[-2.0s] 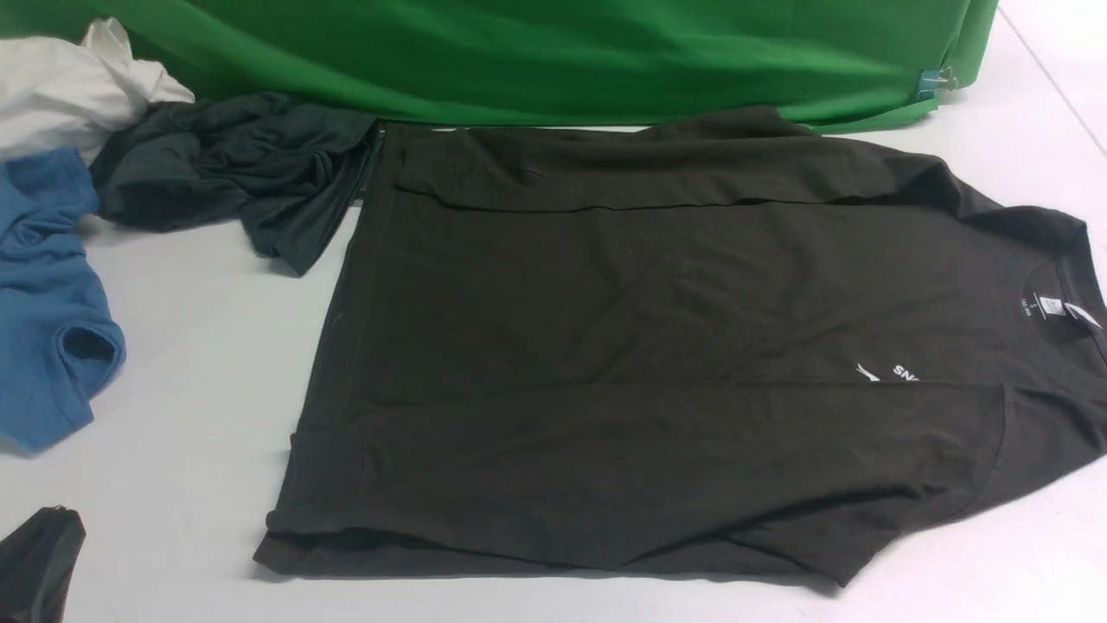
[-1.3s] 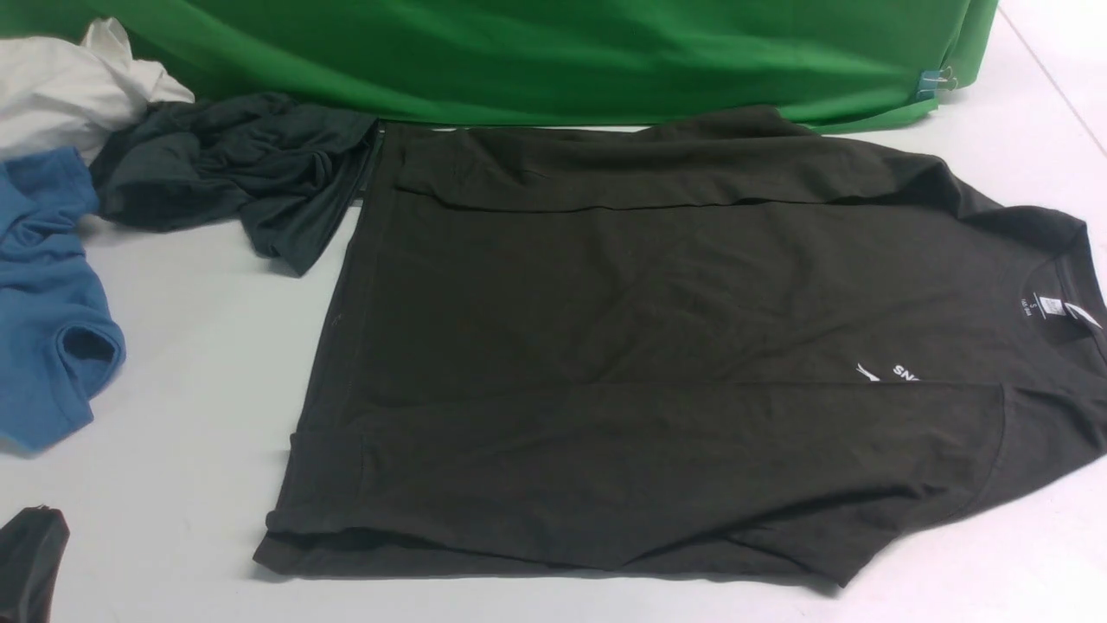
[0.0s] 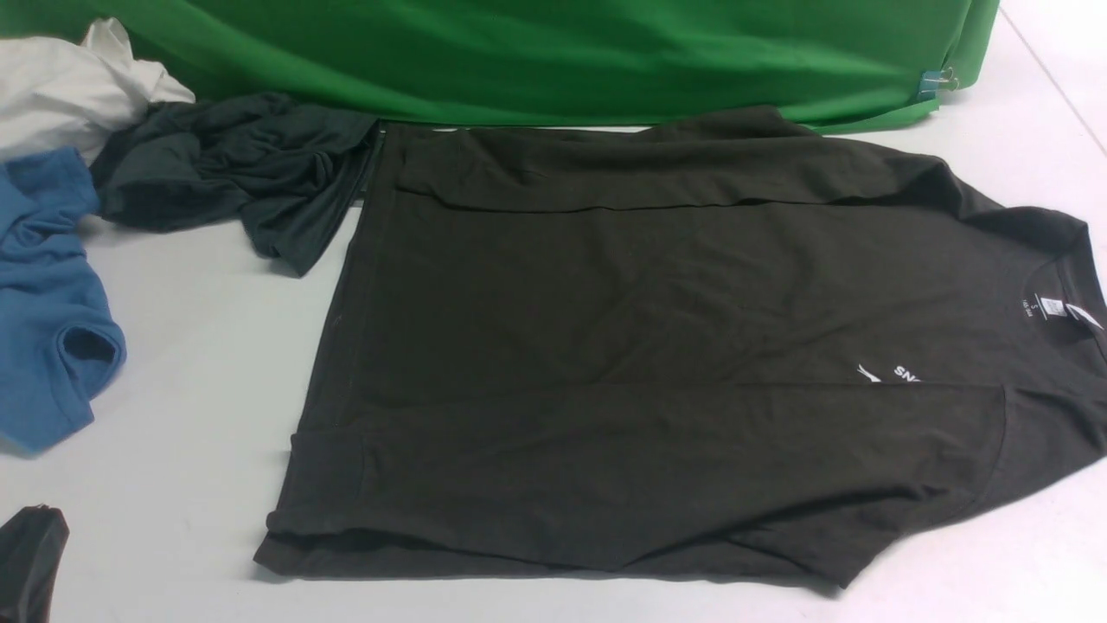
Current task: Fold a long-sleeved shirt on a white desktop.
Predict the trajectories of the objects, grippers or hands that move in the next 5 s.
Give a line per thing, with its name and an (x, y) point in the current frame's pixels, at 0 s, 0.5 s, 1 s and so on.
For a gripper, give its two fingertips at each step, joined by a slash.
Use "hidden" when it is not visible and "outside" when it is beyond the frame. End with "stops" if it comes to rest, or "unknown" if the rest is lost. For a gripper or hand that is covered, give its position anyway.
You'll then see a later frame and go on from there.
robot's left gripper: (38, 530)/(42, 530) outside outside outside (11, 55)/(16, 54) (149, 305)/(161, 303) (249, 390)/(305, 395) (284, 434)/(335, 439) (309, 449)/(347, 450) (320, 443)/(328, 443) (327, 361)/(335, 361)
robot's right gripper: outside outside outside outside outside outside (911, 310)/(948, 299) (891, 316)/(928, 303) (887, 305)/(923, 292) stops

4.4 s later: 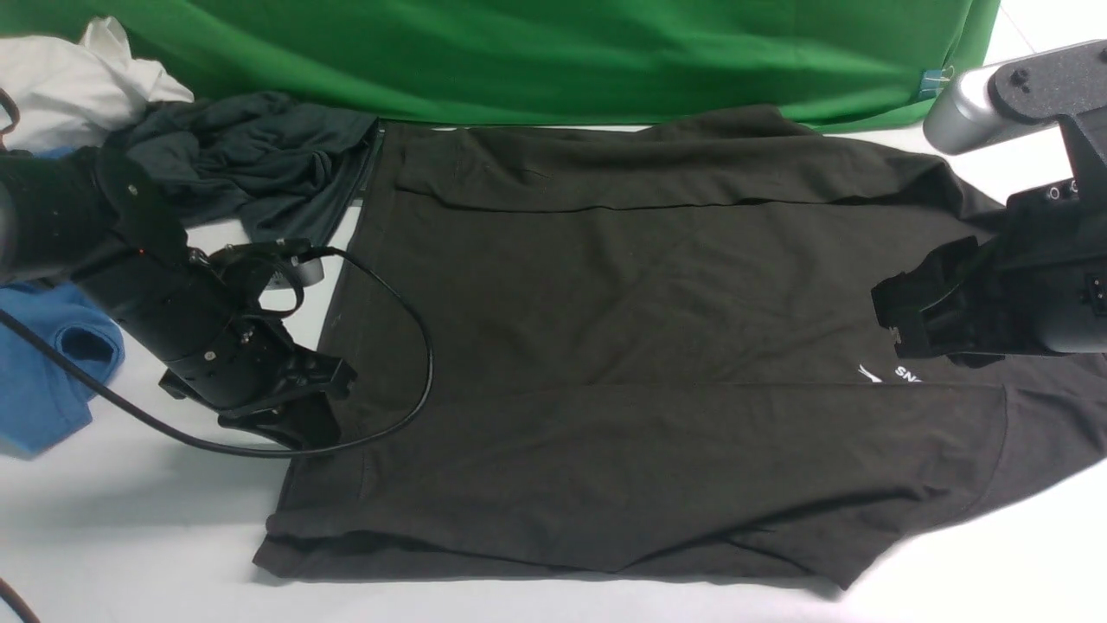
robot's left gripper: (319, 443)/(330, 443) (322, 387)/(330, 388) (336, 292)/(344, 293) (337, 206)/(344, 207) (325, 264)/(333, 265) (304, 275)/(314, 276) (304, 270)/(314, 271) (304, 265)/(314, 266) stops
robot's right gripper: (886, 304)/(923, 291) (886, 302)/(923, 290) (885, 299)/(921, 287) (879, 320)/(915, 308) (900, 291)/(932, 275) (810, 317)/(842, 288) (782, 337)/(794, 289) (758, 390)/(764, 343) (759, 391)/(760, 378) (779, 341)/(779, 340) (698, 387)/(705, 361)

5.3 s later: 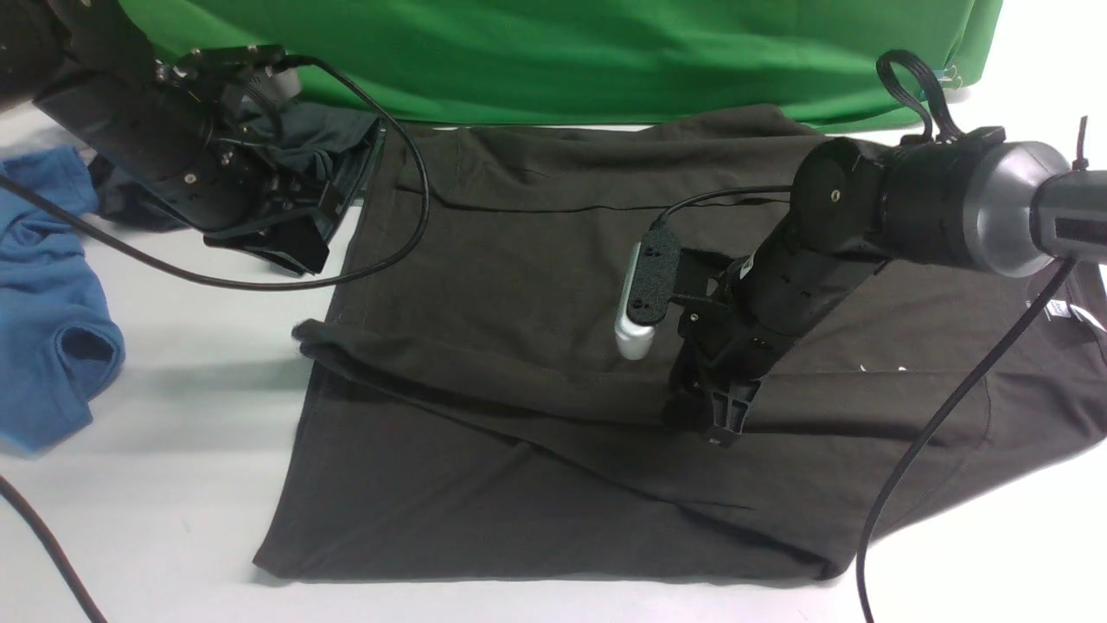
robot's left gripper: (308, 260)/(321, 261) (303, 276)/(321, 277) (276, 374)/(345, 358) (321, 347)/(343, 341) (328, 323)/(332, 322) (327, 295)/(331, 295) (327, 296)/(330, 295) (327, 295)/(330, 294) (329, 261)/(332, 260) (342, 225)/(349, 222) (320, 155)/(378, 136)
robot's right gripper: (672, 424)/(678, 391) (728, 373)/(735, 338) (746, 357)/(756, 322) (746, 357)/(756, 322) (750, 334)/(761, 298) (688, 366)/(700, 314) (687, 416)/(694, 373) (689, 393)/(690, 390) (703, 334)/(703, 330) (743, 307)/(748, 297) (735, 316)/(751, 294)

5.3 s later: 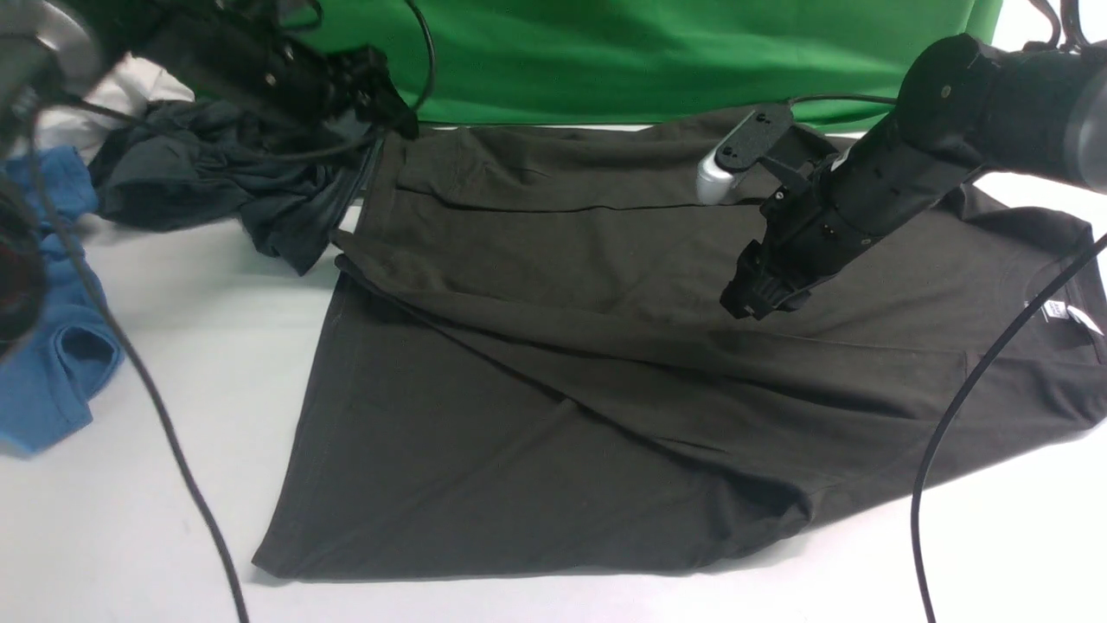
robot's left gripper: (359, 155)/(413, 129) (390, 187)/(435, 160) (407, 179)/(447, 154) (420, 167)/(425, 164) (435, 130)/(438, 129) (389, 25)/(392, 23) (380, 136)/(384, 135) (344, 138)/(349, 137) (321, 281)/(357, 275) (224, 349)/(318, 335) (238, 581)/(326, 553)
robot's right gripper: (729, 309)/(747, 289) (726, 310)/(744, 290) (726, 310)/(743, 290) (726, 310)/(743, 290) (729, 290)/(748, 271) (838, 178)/(868, 166) (844, 240)/(874, 228) (844, 244)/(874, 233) (843, 248)/(876, 235) (875, 217)/(925, 198) (888, 224)/(942, 207)

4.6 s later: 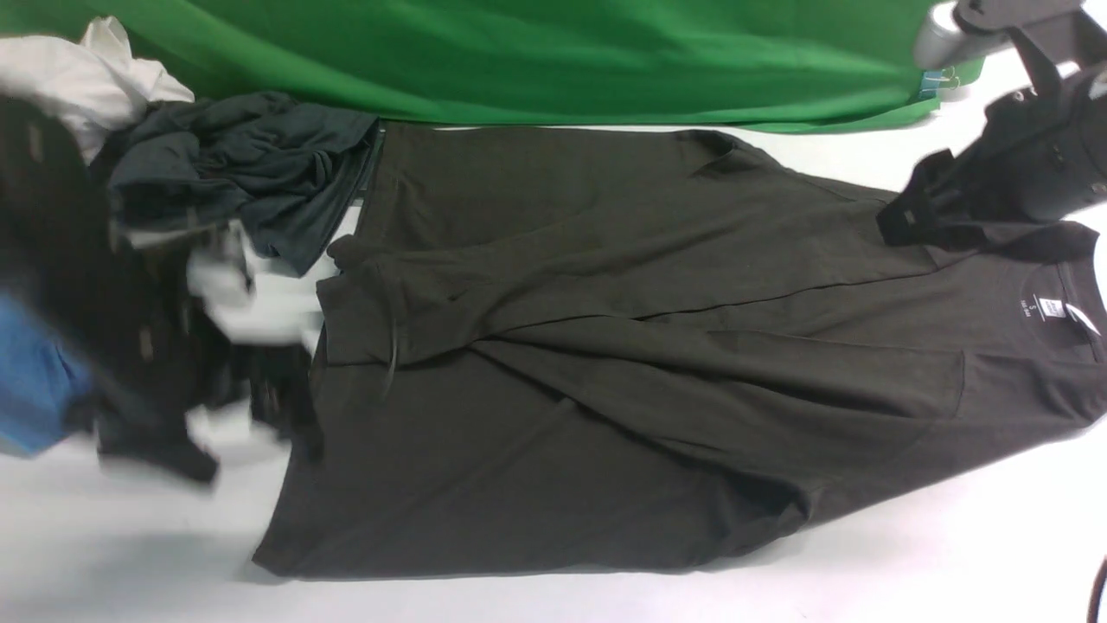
black long-sleeved shirt: (650, 350) (650, 350) (650, 350) (653, 352) (658, 356) (664, 361) (682, 387) (702, 394) (691, 354) (672, 306) (679, 297)
robot's left gripper: (217, 453)/(313, 434) (253, 571)/(327, 546) (283, 559)/(288, 558) (279, 552)/(284, 551) (280, 549)/(285, 548) (280, 547)/(285, 546) (259, 516)/(265, 515) (238, 509)/(243, 508) (263, 284)/(267, 283) (366, 117)/(370, 116) (393, 129)/(418, 122)
robot's right gripper: (886, 229)/(938, 210) (888, 224)/(942, 207) (874, 386)/(916, 356) (859, 537)/(864, 473) (809, 554)/(812, 481) (805, 558)/(804, 551) (842, 567)/(843, 560) outside (863, 354)/(865, 349) (790, 212)/(792, 208) (770, 226)/(785, 213)

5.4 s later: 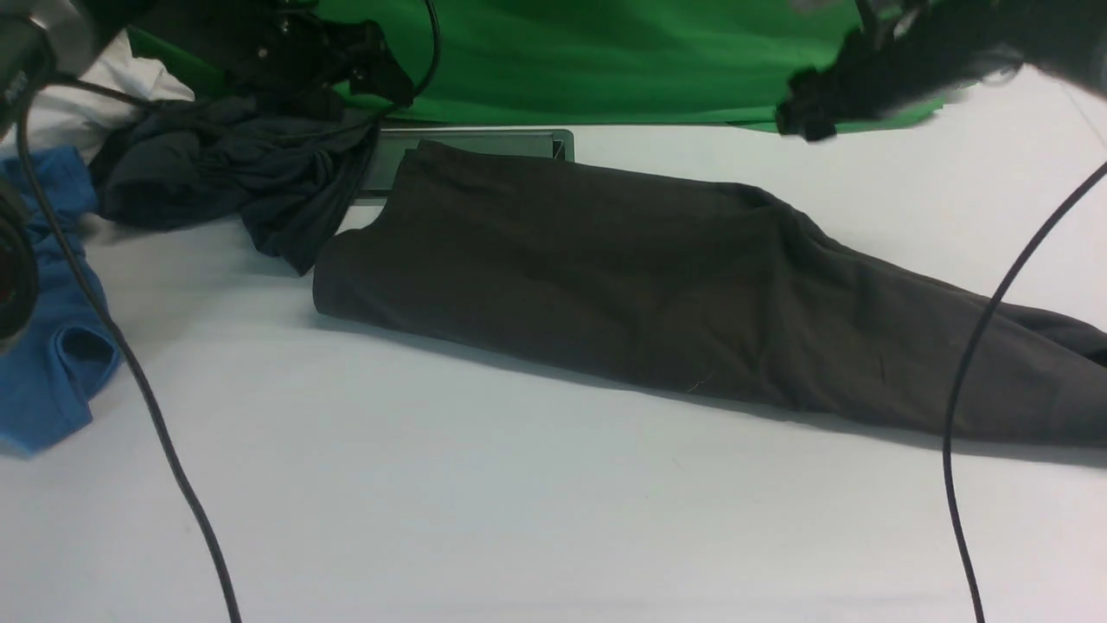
black long-sleeved shirt: (685, 299) (685, 299) (686, 299) (684, 302) (635, 323) (525, 355) (620, 344) (765, 373) (782, 378) stops
robot's left gripper: (346, 113)/(409, 99) (268, 235)/(344, 222) (315, 317)/(379, 288) (352, 313)/(359, 310) (271, 382)/(275, 380) (89, 351)/(94, 348) (454, 11)/(459, 10) (1009, 442)/(1027, 449) (869, 209)/(964, 245) (656, 388)/(665, 391) (638, 417)/(640, 418)
robot's right gripper: (776, 127)/(828, 109) (769, 223)/(817, 203) (737, 255)/(785, 229) (755, 193)/(808, 161) (858, 200)/(921, 174) (967, 103)/(970, 102) (985, 78)/(988, 77) outside outside (927, 346)/(929, 345) (936, 465)/(937, 465)

